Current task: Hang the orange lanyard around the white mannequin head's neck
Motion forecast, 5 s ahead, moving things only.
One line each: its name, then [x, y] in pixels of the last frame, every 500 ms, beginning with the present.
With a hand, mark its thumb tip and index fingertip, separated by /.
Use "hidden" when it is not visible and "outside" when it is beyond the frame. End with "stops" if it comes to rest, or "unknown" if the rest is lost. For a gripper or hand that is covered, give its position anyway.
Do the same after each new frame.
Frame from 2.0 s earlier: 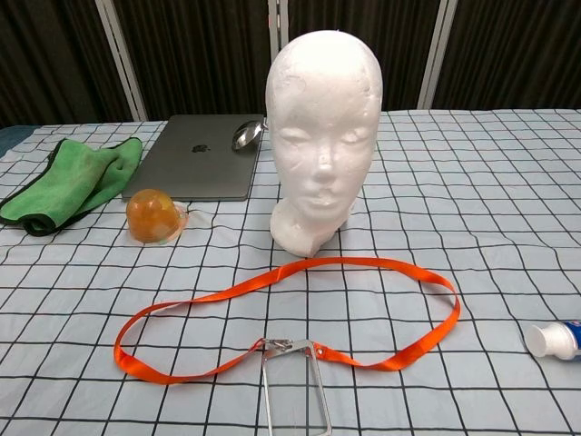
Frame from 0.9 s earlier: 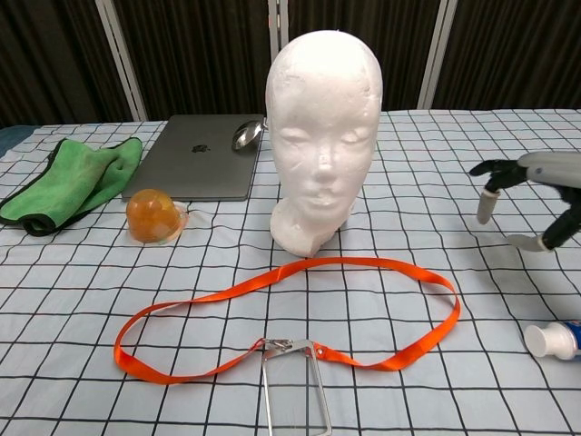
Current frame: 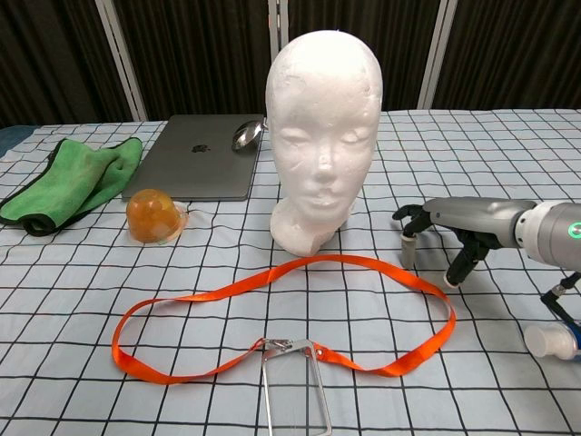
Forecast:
orange lanyard with badge holder: [288, 332] [287, 332] [287, 332] [288, 332] [291, 326] [309, 317] [315, 317] [317, 315] stops
left robot hand: outside outside outside outside outside [34, 198]/[77, 150] [178, 256]/[206, 213] [204, 297]/[225, 270] [207, 301]/[224, 286] [212, 298]/[223, 291] [206, 285]/[212, 283]
right robot hand: [423, 275]/[408, 269] [408, 268]/[394, 261] [406, 271]/[393, 263] [391, 278]/[389, 271] [400, 258]/[399, 252] [443, 232]/[441, 227] [454, 234]/[452, 229] [458, 231]/[456, 225] [460, 231]/[458, 225] [461, 230]/[459, 225] [467, 229]/[464, 224]

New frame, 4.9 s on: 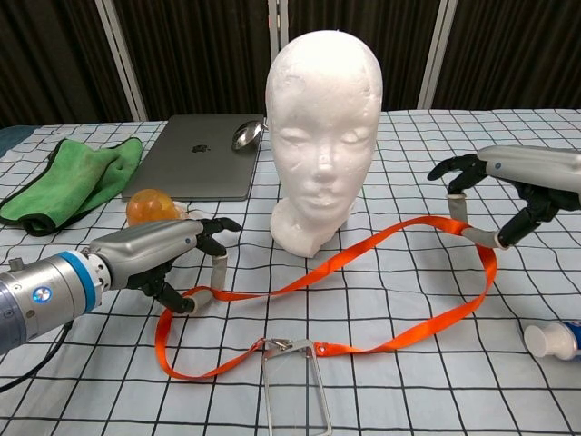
orange lanyard with badge holder: [320, 315] [322, 303] [307, 232] [305, 139] [303, 132] [301, 134] [307, 228] stops
left robot hand: [211, 292]/[217, 291] [185, 255]/[192, 253] [125, 150]/[133, 147] [158, 51]/[163, 45] [180, 4]/[182, 0] [186, 11]/[197, 0] [174, 67]/[201, 3] [99, 115]/[133, 20] [59, 198]/[136, 168] [101, 270]/[183, 259] [172, 272]/[242, 263]
right robot hand: [463, 232]/[460, 226] [484, 220]/[480, 214] [482, 122]/[478, 113] [459, 0]/[458, 0] outside outside [443, 38]/[422, 0] outside outside outside outside

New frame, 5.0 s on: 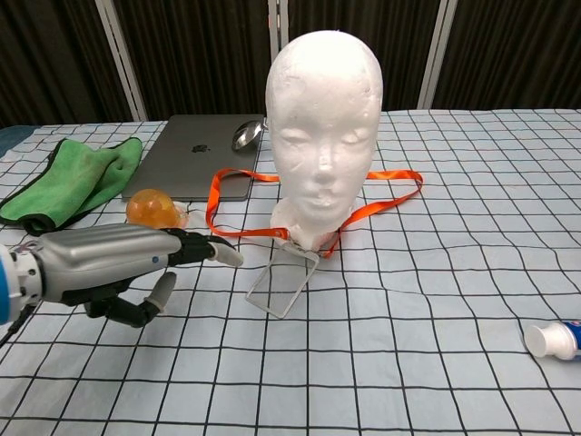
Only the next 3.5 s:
orange lanyard with badge holder: [307, 228] [307, 229] [308, 239] [309, 252] [312, 272] stops
left robot hand: [172, 272]/[242, 263] [211, 295]/[273, 287] [216, 329]/[278, 325] [213, 354]/[279, 352] [225, 396]/[300, 397] [243, 385]/[323, 383] [204, 288]/[275, 255] outside

